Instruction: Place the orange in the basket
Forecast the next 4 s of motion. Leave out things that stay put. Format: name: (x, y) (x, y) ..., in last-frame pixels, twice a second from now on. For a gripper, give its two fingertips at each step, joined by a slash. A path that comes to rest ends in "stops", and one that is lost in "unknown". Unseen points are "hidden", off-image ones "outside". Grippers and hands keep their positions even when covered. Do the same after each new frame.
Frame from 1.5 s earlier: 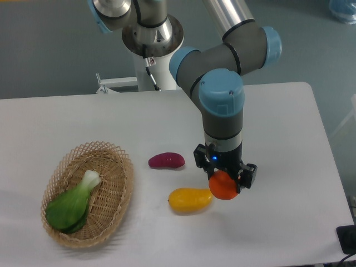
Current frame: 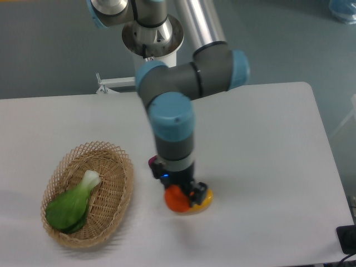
orange: (178, 198) (147, 199) (117, 201) (99, 199) (101, 202) stops
gripper: (195, 202)/(176, 190) (145, 206)/(129, 192) (118, 207)/(103, 193) (107, 204)/(92, 190) (107, 206)/(86, 186) (118, 207)/(92, 189) (197, 202)/(167, 187) (247, 186)/(218, 170) (261, 185)/(232, 169)

